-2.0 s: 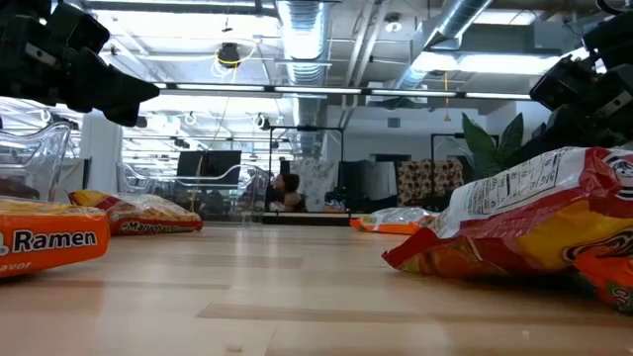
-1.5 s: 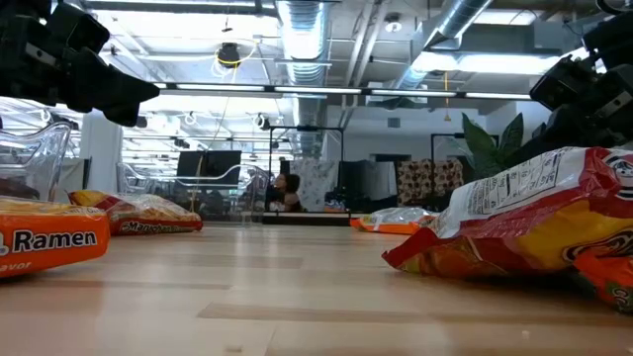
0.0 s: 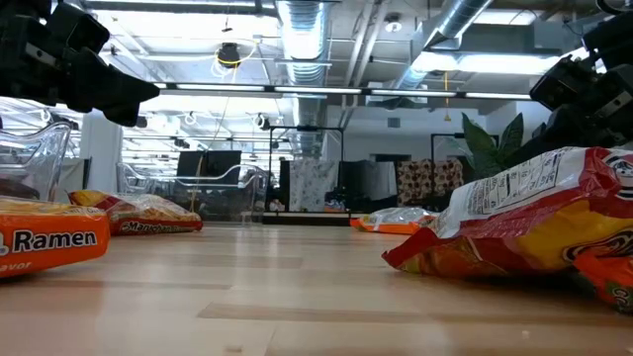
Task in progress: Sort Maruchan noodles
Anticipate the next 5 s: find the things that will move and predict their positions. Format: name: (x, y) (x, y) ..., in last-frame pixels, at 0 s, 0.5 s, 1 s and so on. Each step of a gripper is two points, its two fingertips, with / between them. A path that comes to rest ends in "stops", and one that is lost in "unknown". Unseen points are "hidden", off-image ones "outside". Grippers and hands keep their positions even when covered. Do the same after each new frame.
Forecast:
robot's right gripper: (511, 166)/(508, 168) (511, 166)/(508, 168) (511, 165)/(508, 168) (511, 165)/(508, 167) (511, 166)/(508, 168) (511, 166)/(508, 168) (511, 165)/(508, 167) (511, 165)/(508, 167) (511, 166)/(508, 168) (485, 20)/(483, 24) (385, 25)/(386, 28)

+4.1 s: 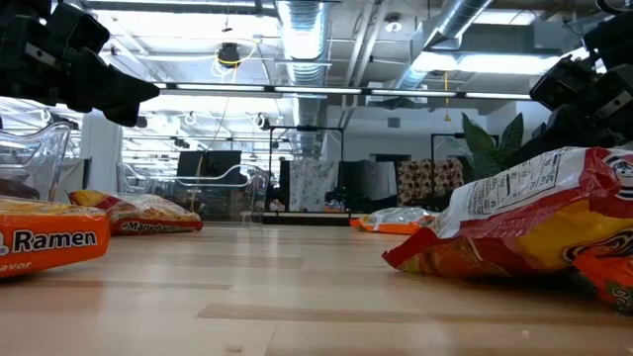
robot's right gripper: (511, 166)/(508, 168) outside (378, 71)/(381, 75) (387, 179)/(407, 181) (396, 222)/(415, 221) (405, 202)/(405, 202) (420, 119)/(420, 119) outside outside outside outside

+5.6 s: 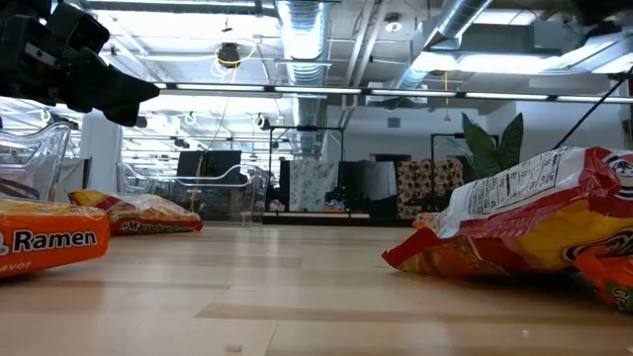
robot's right gripper: outside (567, 160)/(593, 154) (590, 217)/(612, 205) (588, 222)/(598, 217) (571, 195)/(571, 195) (551, 78)/(551, 78) outside outside (580, 45)/(586, 49) (445, 145)/(474, 141) (437, 200)/(464, 198)

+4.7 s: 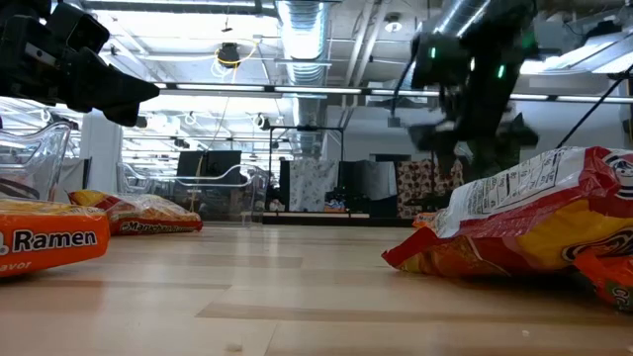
orange ramen packet: (443, 221) (443, 221) (445, 220) (440, 198) (430, 166) hidden hidden hidden hidden hidden hidden
robot's right gripper: (440, 179)/(469, 178) (437, 212)/(463, 206) (442, 223)/(460, 215) (440, 195)/(440, 195) (481, 97)/(481, 97) outside outside outside (517, 13)/(530, 39) (374, 153)/(394, 147) (378, 134)/(397, 138)

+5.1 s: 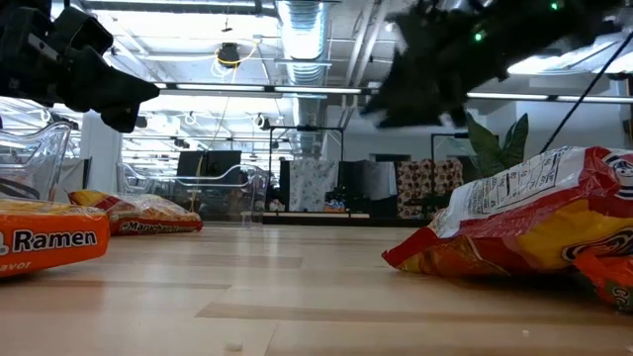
red and yellow ramen packet: (136, 214) (136, 214) (136, 214) (139, 211) (143, 207) (150, 213) (152, 216) (152, 216) (166, 217) (176, 217) (187, 175)
robot's left gripper: (155, 93)/(155, 93) (168, 112)/(166, 105) (141, 171)/(149, 170) (134, 194)/(143, 197) (132, 205)/(135, 207) (167, 166)/(167, 166) (167, 147)/(166, 145) (168, 177)/(172, 176) (160, 212)/(164, 217) (165, 223)/(165, 223) (187, 151)/(187, 151)
robot's right gripper: (360, 111)/(375, 125) (341, 113)/(352, 130) (326, 120)/(338, 137) (326, 121)/(338, 138) (326, 121)/(338, 138) (327, 127)/(340, 143) stops

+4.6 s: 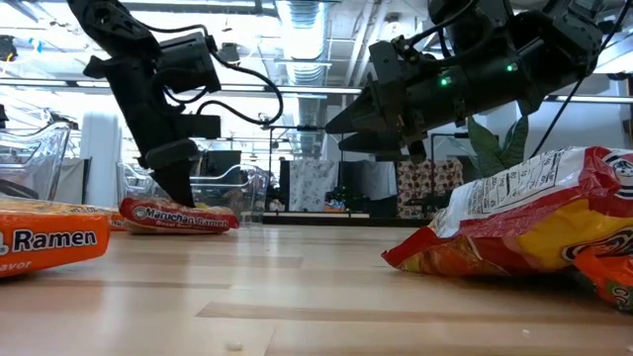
red and yellow ramen packet: (178, 217) (189, 165) (185, 157) (181, 148) (176, 212) stops
orange ramen packet: (103, 219) (103, 219) (103, 219) (103, 219) (103, 219) (103, 219) (103, 219) (102, 219) (101, 219) (100, 219) (140, 221)
robot's left gripper: (165, 220)/(165, 220) (193, 130)/(193, 130) (196, 71)/(196, 71) (189, 121)/(189, 121) (188, 114)/(196, 116) (128, 129)/(127, 125) (97, 147)/(92, 141) (110, 187)/(107, 191) (109, 199)/(108, 203) (103, 212)/(101, 221) (103, 211)/(103, 212)

